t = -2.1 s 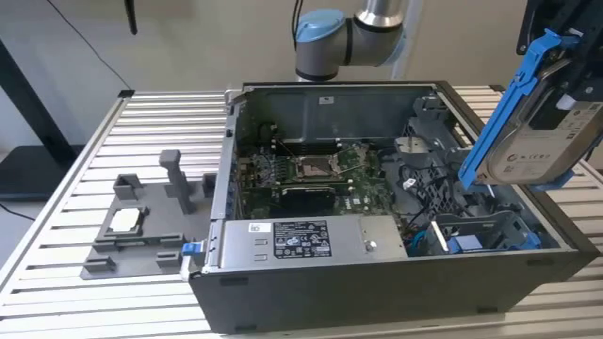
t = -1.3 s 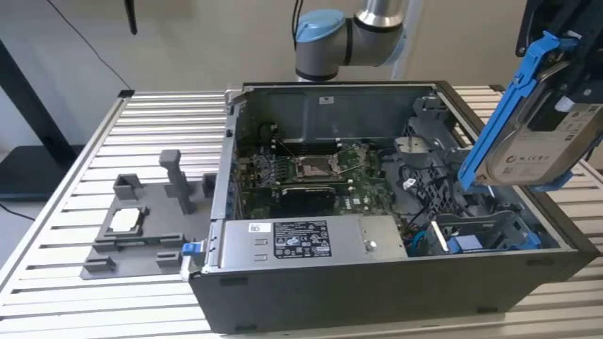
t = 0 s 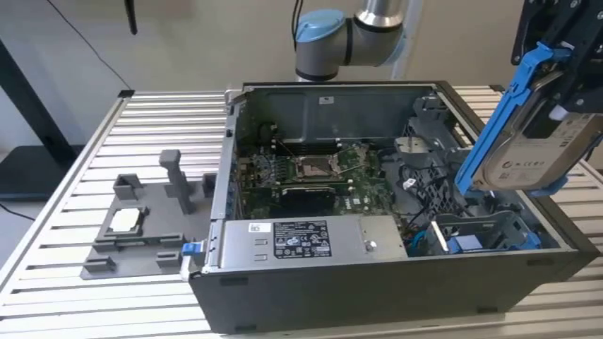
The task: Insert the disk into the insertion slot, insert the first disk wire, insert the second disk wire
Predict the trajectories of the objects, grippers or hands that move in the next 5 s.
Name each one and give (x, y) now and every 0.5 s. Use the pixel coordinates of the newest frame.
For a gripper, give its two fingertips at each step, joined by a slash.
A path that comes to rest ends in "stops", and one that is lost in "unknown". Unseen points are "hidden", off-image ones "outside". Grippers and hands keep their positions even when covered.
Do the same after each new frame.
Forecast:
hard disk in blue caddy: (547, 128) (546, 130) (545, 132) (543, 136) (540, 141) (537, 146) (534, 152) (531, 156) (529, 160) (525, 166) (520, 172)
gripper: (519, 120)/(534, 134) (517, 122)/(532, 137) (517, 124)/(532, 139) (517, 128)/(531, 142) (515, 133)/(529, 147) (511, 139)/(525, 153) (509, 143)/(522, 157) (507, 147)/(520, 161) (504, 152)/(517, 166) (500, 156)/(513, 171) (496, 163)/(508, 178)

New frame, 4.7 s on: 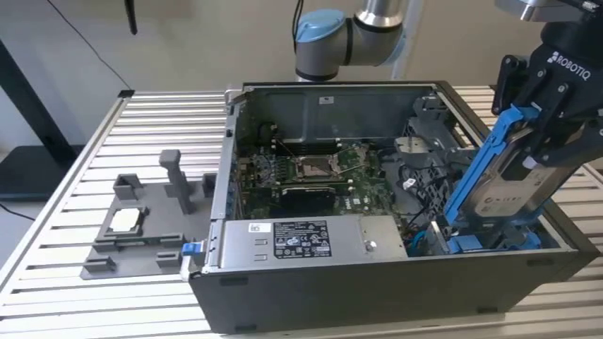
hard disk in blue caddy: (523, 169) (519, 175) (515, 180) (513, 184) (511, 186) (509, 189) (506, 194) (503, 199) (500, 205) (497, 210) (496, 213)
gripper: (499, 159)/(511, 174) (494, 166)/(506, 181) (491, 170)/(503, 185) (489, 174)/(500, 188) (488, 176)/(499, 190) (485, 177)/(496, 192) (482, 182)/(492, 197) (478, 187)/(489, 202) (475, 192)/(485, 207) (472, 197)/(482, 211) (470, 200)/(480, 214)

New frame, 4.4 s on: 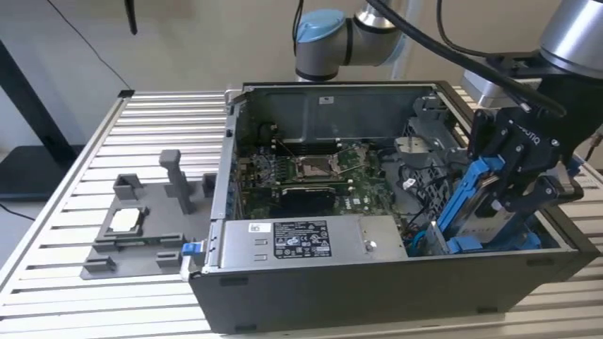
hard disk in blue caddy: (497, 209) (496, 212) (496, 213) (494, 215) (487, 226) (479, 237) (471, 247) (465, 256) stops
gripper: (473, 196)/(482, 210) (470, 200)/(480, 214) (470, 200)/(480, 214) (470, 200)/(480, 214) (467, 194)/(484, 219) (467, 193)/(485, 220) (467, 193)/(485, 220) (467, 193)/(485, 220) (469, 189)/(488, 216) (473, 183)/(492, 210) (475, 178)/(495, 205)

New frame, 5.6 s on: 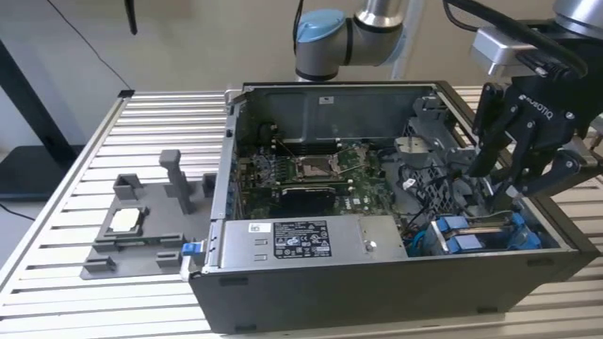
gripper: (476, 174)/(496, 200) (477, 172)/(497, 198) (479, 172)/(499, 198) (489, 171)/(510, 198) (494, 169)/(516, 196) (490, 165)/(511, 189) (489, 162)/(510, 186) (491, 163)/(512, 186) (491, 164)/(513, 187) (492, 164)/(512, 187) (496, 170)/(507, 182)

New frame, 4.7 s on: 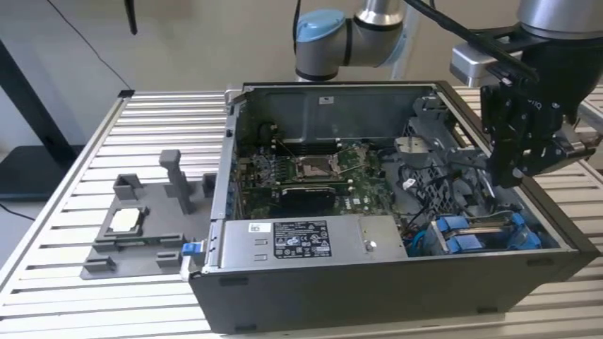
gripper: (493, 167)/(509, 184) (497, 172)/(505, 180) (497, 172)/(505, 181) (496, 171)/(506, 182) (495, 170)/(507, 183) (496, 170)/(508, 183) (500, 174)/(505, 179) stops

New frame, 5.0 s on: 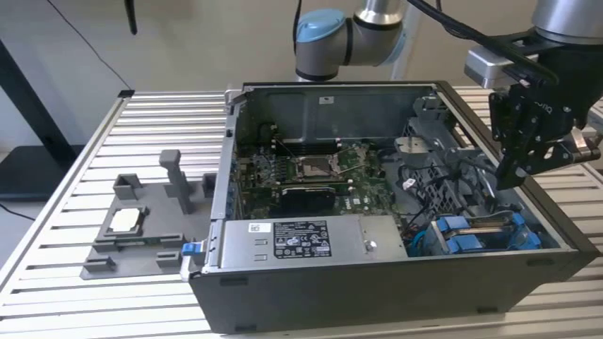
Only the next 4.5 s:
gripper: (504, 177)/(508, 182) (503, 179)/(508, 184) (500, 180)/(505, 185) (500, 181)/(504, 186) (500, 181)/(505, 186) (499, 181)/(504, 186) (496, 180)/(500, 186) (493, 179)/(497, 184) (490, 182)/(494, 187) (492, 187)/(496, 192)

